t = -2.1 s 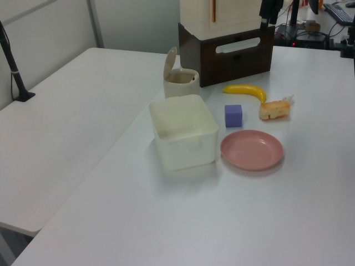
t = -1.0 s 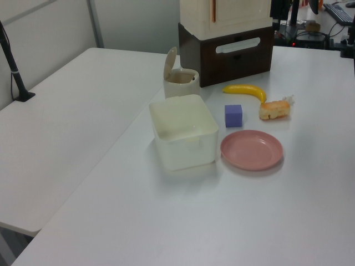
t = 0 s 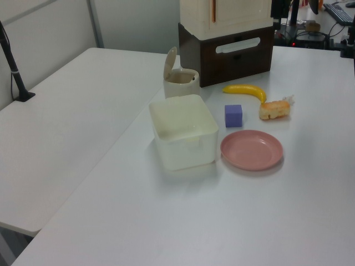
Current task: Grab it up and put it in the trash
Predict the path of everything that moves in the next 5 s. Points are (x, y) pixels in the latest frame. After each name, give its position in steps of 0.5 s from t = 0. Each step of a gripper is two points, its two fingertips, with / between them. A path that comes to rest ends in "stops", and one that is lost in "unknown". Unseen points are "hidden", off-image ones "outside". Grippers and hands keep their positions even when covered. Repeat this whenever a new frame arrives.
gripper: (284, 18)/(276, 29) (286, 18)/(278, 30) (291, 19)/(286, 32) (304, 26)/(300, 40) (307, 35)/(304, 49) (291, 55)/(288, 69) (297, 60)/(295, 75) (295, 73)/(292, 86) (291, 85)/(290, 98) (292, 87)/(291, 98) (293, 91)/(293, 103)

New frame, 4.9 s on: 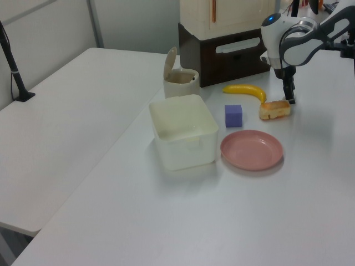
gripper: (293, 90)/(293, 103) (293, 98)/(293, 99) (290, 91)/(290, 98) (288, 85)/(288, 99) (285, 87)/(286, 101) (280, 94)/(280, 106) (279, 95)/(279, 105) (279, 91)/(278, 106) (281, 96)/(279, 105) (282, 91)/(279, 104) (288, 90)/(283, 104)

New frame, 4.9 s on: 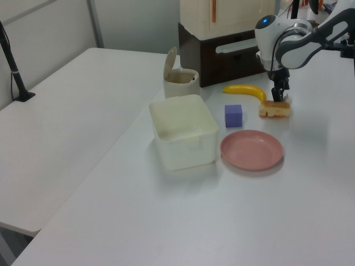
crumpled white paper: (285, 100) (284, 98) (274, 85) (243, 62) (216, 50) (199, 60) (192, 57) (190, 69) (187, 72) (184, 75) hidden
gripper: (287, 90)/(282, 104) (287, 97)/(285, 102) (275, 87)/(274, 89) (241, 61)/(240, 62) (214, 48)/(213, 49) (198, 58)/(197, 59) (191, 54)/(190, 55) (189, 68)/(188, 69) (187, 72)/(186, 73) (184, 71)/(181, 74) (189, 65)/(180, 73)

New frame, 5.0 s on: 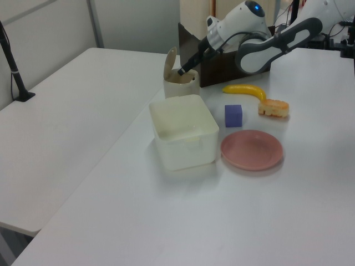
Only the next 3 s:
gripper: (189, 65)/(180, 73) (211, 40)/(199, 49) (253, 29)/(242, 37) (279, 10)/(268, 18) (284, 15)/(269, 22) (279, 19)/(265, 26) (278, 20)/(264, 26)

